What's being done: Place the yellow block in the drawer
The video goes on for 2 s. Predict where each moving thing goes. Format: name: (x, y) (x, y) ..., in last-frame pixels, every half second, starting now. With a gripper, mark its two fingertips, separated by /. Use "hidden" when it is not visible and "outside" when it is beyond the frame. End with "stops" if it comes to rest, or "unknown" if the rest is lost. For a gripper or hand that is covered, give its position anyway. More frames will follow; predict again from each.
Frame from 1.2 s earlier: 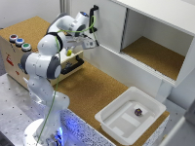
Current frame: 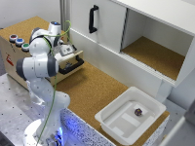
gripper: (53, 59)/(49, 60) (54, 57)/(49, 59) (60, 50)/(50, 55) (76, 52)/(65, 53) (98, 63)/(87, 59)

